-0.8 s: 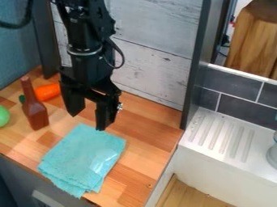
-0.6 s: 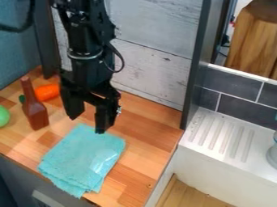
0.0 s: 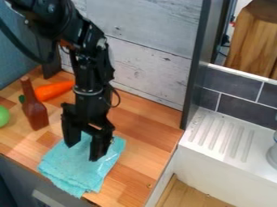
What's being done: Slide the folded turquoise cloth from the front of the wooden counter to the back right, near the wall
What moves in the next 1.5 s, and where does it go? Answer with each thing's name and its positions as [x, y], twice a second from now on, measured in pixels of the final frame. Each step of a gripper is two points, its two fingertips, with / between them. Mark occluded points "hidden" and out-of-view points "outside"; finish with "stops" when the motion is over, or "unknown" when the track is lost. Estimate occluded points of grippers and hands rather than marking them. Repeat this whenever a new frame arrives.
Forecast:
folded turquoise cloth: [82, 159] [81, 159] [110, 133] [126, 122]
black robot gripper: [71, 146]/[93, 160] [67, 156]/[87, 170] [95, 133]/[115, 145] [111, 117]/[132, 127]

